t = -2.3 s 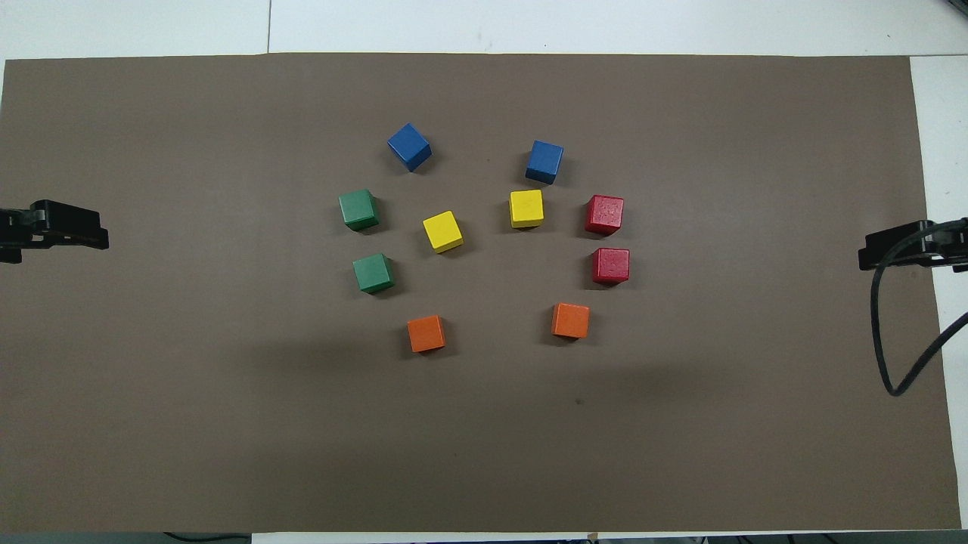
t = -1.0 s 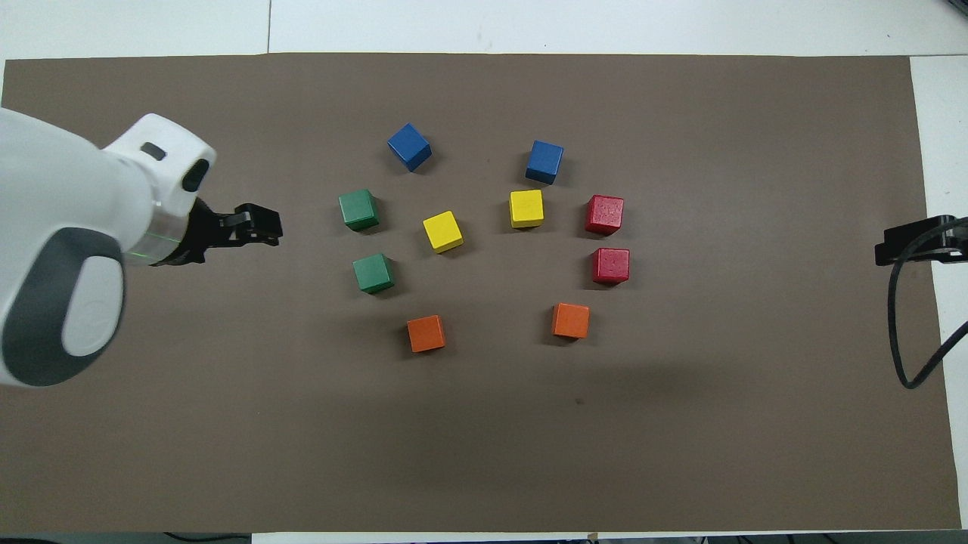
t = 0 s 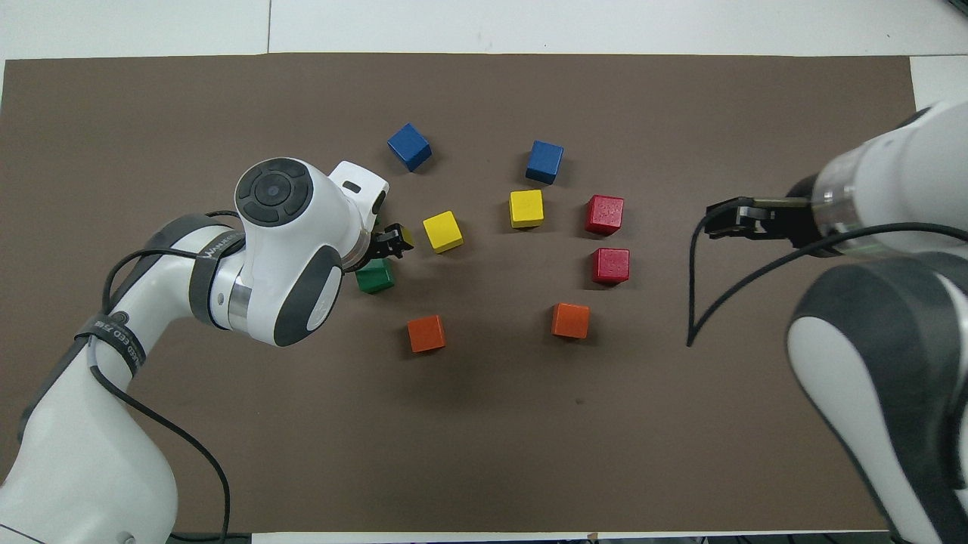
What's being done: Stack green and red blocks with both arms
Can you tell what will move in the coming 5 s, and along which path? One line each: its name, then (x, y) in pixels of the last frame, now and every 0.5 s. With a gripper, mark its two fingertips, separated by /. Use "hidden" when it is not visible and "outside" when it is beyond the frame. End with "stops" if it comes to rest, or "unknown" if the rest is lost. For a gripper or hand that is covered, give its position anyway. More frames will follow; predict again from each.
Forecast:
green block: (374, 274) (376, 274) (377, 275) (344, 268) (250, 255) (128, 270) stops
red block: (610, 266) (610, 266) (610, 266) (610, 266) (610, 265) (632, 251) (722, 208) (778, 202) (763, 228) (761, 233) hidden
robot's left gripper: (395, 249)/(343, 266) (397, 251)/(347, 269) (397, 255)/(353, 270) (387, 256)/(359, 266) (264, 234)/(232, 243) (137, 258)/(105, 263) (136, 265)/(105, 267) (137, 263)/(107, 265) (138, 262)/(107, 263) (144, 260)/(91, 263) (143, 219)/(84, 223)
robot's right gripper: (796, 237)/(719, 229) (682, 219)/(621, 210) (651, 247)/(596, 234) (649, 265)/(597, 253) (639, 273)/(587, 262) (634, 268)/(604, 261) (776, 194)/(740, 195) (795, 207)/(762, 210) (777, 234)/(747, 236) (779, 236)/(747, 238) (800, 207)/(742, 211)

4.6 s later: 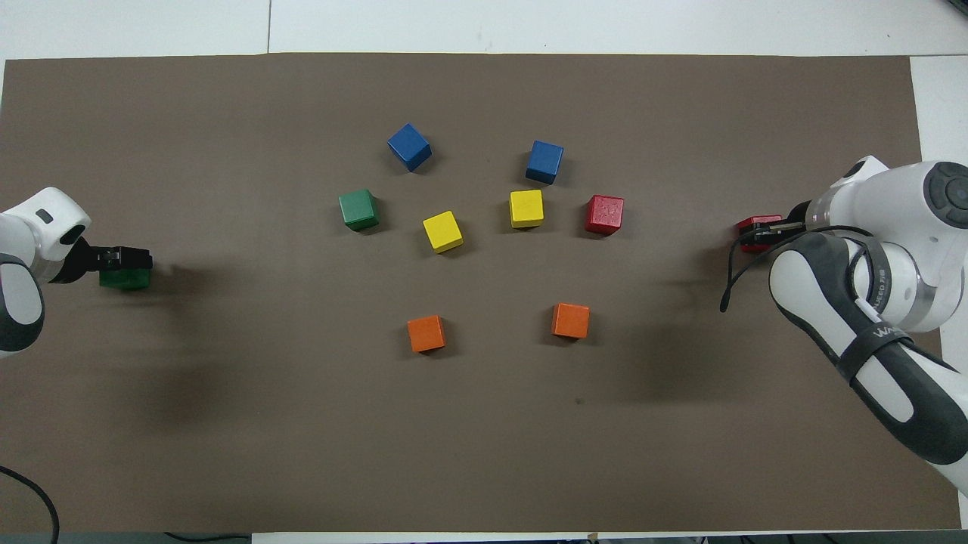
green block: (358, 210) (358, 210) (358, 210) (358, 210) (358, 210) (360, 213) (280, 199) (150, 219) (107, 245) (90, 264) (99, 266)
robot's left gripper: (144, 259)/(91, 263) (157, 207)/(97, 213) (309, 188)/(251, 202) (367, 181)/(314, 194) (381, 193)/(330, 206) (374, 203)/(345, 209) (327, 185)/(296, 194) (164, 207)/(128, 211) (100, 250)/(66, 249) (108, 256)/(75, 255) (116, 258)/(83, 258)
robot's right gripper: (783, 236)/(744, 238) (803, 196)/(743, 200) (676, 187)/(616, 179) (650, 182)/(595, 170) (623, 196)/(572, 183) (625, 200)/(574, 187) (625, 200)/(574, 186) (626, 199)/(575, 185) (633, 198)/(582, 185) (637, 207)/(586, 194) (626, 213)/(589, 206)

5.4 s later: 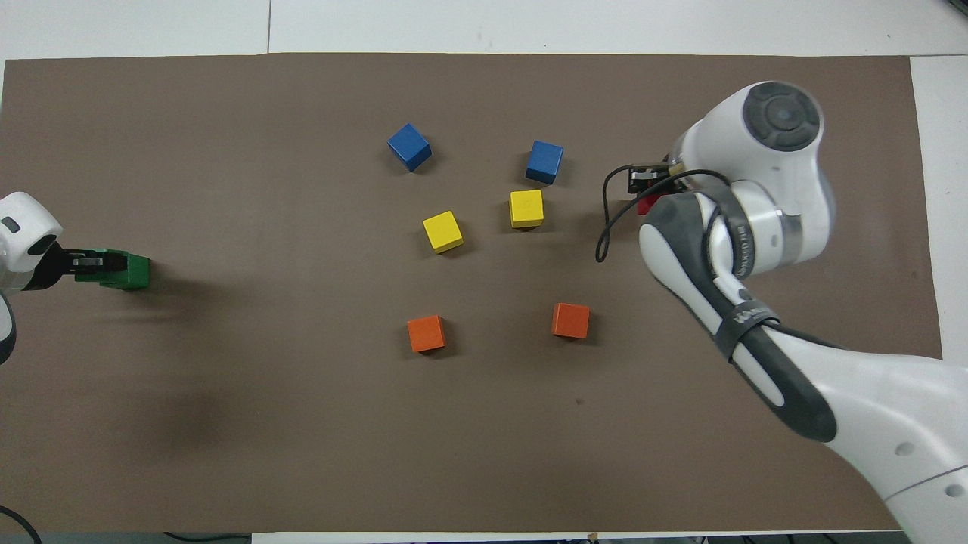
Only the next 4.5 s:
red block: (653, 198) (764, 197) (786, 214) (776, 226) stops
robot's left gripper: (118, 260)/(86, 260) (118, 260)/(85, 260) (123, 257)/(67, 257) (79, 224)/(17, 224) (55, 214)/outside (53, 242)/outside (93, 253)/(11, 263) (98, 270)/(16, 280) (97, 269)/(15, 279) (88, 262)/(5, 273)
robot's right gripper: (675, 191)/(643, 190) (805, 186)/(772, 191) (799, 204)/(767, 207) (794, 219)/(762, 221) (793, 220)/(761, 222) (801, 219)/(755, 222) (808, 207)/(749, 210) (849, 201)/(778, 206) (885, 234)/(807, 238) (917, 223)/(835, 226)

